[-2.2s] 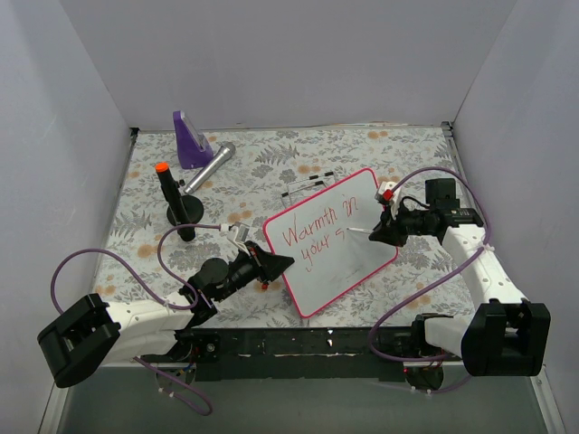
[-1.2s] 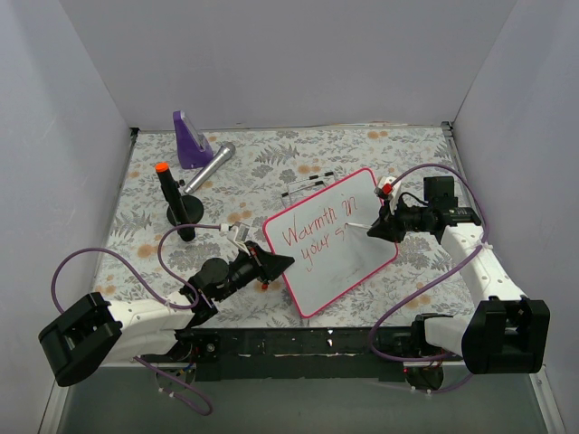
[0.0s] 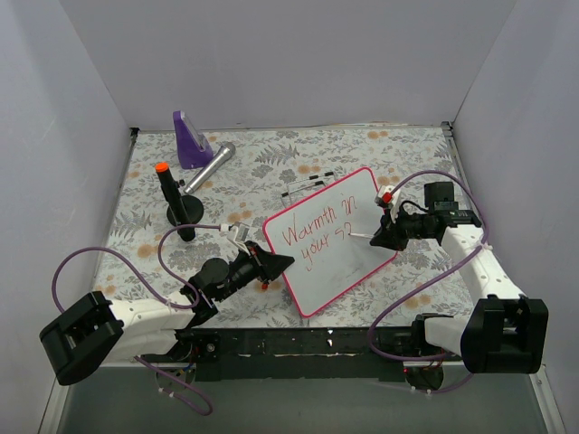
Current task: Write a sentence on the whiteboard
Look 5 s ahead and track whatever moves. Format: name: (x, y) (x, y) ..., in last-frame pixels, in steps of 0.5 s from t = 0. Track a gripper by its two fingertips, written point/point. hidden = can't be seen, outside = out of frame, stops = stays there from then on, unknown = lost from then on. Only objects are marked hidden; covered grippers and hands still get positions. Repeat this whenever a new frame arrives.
white marker with red tip: (371, 236) (368, 231) (367, 224) (378, 222) (379, 222) (377, 223) stops
robot's right gripper: (370, 240)/(370, 238) (367, 234)/(368, 233) (368, 227)/(369, 226) (378, 225)/(379, 223) (380, 225)/(381, 224) (378, 226)/(379, 225) (374, 228)/(375, 226) (374, 230)/(375, 228) (374, 236)/(375, 234) (376, 236)/(376, 234) (376, 231)/(377, 229)

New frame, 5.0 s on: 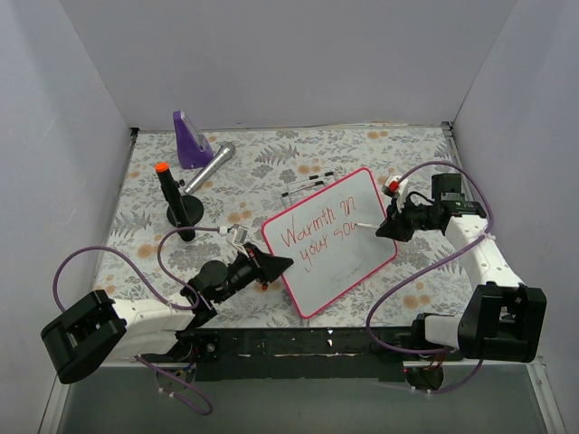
white marker with red tip: (376, 227) (378, 228) (380, 228) (382, 227) (381, 215) (381, 211) (381, 213) (382, 225) stops
robot's right gripper: (376, 231)/(377, 229) (376, 225)/(377, 223) (378, 231)/(379, 230) (381, 232)/(382, 230) (381, 217)/(382, 216) (381, 214)/(382, 212) (381, 216)/(382, 215) (382, 229)/(383, 227) stops

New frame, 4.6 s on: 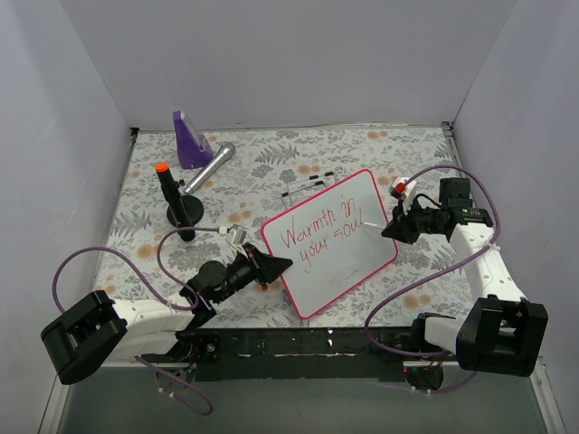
pink-framed whiteboard: (330, 242) (330, 242) (330, 242) (330, 242) (329, 242) (329, 242) (334, 242) (340, 240) stops
white marker with red tip: (383, 227) (382, 227) (382, 227) (382, 230) (383, 230) (385, 226) (379, 227) (379, 232) (379, 238) (377, 242) (376, 248)
robot's left gripper: (291, 260)/(292, 260) (291, 260)/(292, 260) (292, 260)/(293, 260) (291, 260)/(292, 260) (291, 260)/(292, 260) (291, 260)/(292, 260) (293, 260)/(294, 261) (302, 254)/(303, 255) stops
robot's right gripper: (382, 231)/(383, 229) (382, 231)/(383, 229) (382, 231)/(383, 230) (381, 235)/(382, 233) (383, 235)/(384, 234) (386, 225)/(387, 224) (379, 226)/(380, 224) (377, 241)/(378, 239) (378, 240)/(379, 237) (377, 245)/(377, 243) (374, 250)/(375, 248)

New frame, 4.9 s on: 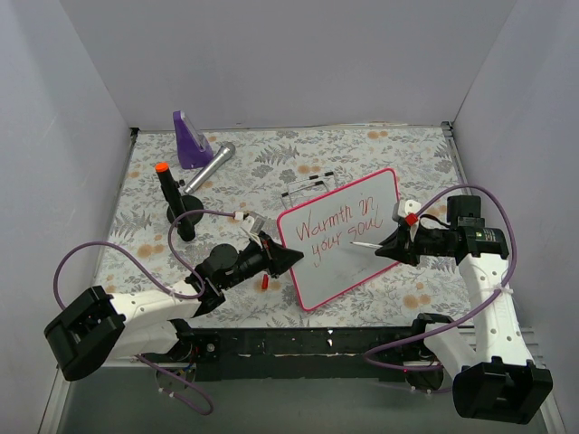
pink-framed whiteboard: (342, 238) (339, 239) (337, 240) (335, 240) (335, 241) (334, 241) (334, 241) (334, 241) (331, 237) (326, 224) (327, 198)
white marker with red tip: (376, 246) (374, 254) (374, 259) (375, 257) (380, 246) (380, 244) (379, 244) (379, 244) (381, 236) (385, 223) (385, 224)
robot's left gripper: (301, 251)/(302, 252) (301, 251)/(302, 252) (299, 252)/(300, 253) (297, 253)/(298, 253) (296, 254)/(297, 254) (297, 253)/(298, 254) (296, 253)/(298, 254) (296, 253)/(297, 254) (293, 252)/(295, 253) (286, 226)/(288, 226) (290, 199)/(291, 200)
robot's right gripper: (375, 249)/(375, 247) (372, 258)/(373, 255) (372, 261)/(372, 259) (374, 260)/(375, 258) (379, 250)/(380, 247) (381, 247)/(382, 245) (380, 247)/(381, 245) (379, 248)/(379, 245) (380, 242)/(381, 240) (384, 226)/(385, 224) (384, 227)/(385, 225)

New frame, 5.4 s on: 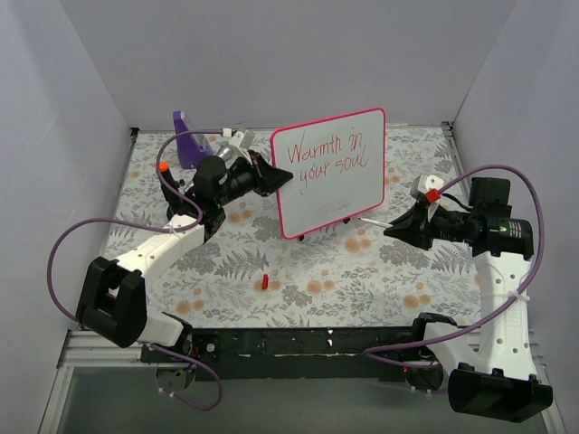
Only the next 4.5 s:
pink-framed whiteboard: (330, 173) (321, 167) (317, 170) (312, 177) (308, 178) (305, 179) (302, 182) stops
white marker with red tip: (385, 225) (383, 228) (383, 231) (383, 232) (383, 232) (383, 232) stops
robot's left gripper: (291, 172)/(292, 173) (281, 161)/(282, 162) (279, 166)/(280, 167) (270, 178)/(272, 178) (268, 180)/(270, 181) (263, 186)/(266, 188) (257, 190)/(263, 195) (253, 191)/(263, 198) (243, 186)/(261, 196) (223, 199)/(248, 202)
robot's right gripper: (384, 228)/(385, 226) (383, 232)/(384, 229) (382, 234)/(383, 231) (382, 235)/(382, 232) (382, 235)/(383, 233) (382, 235)/(383, 233) stops

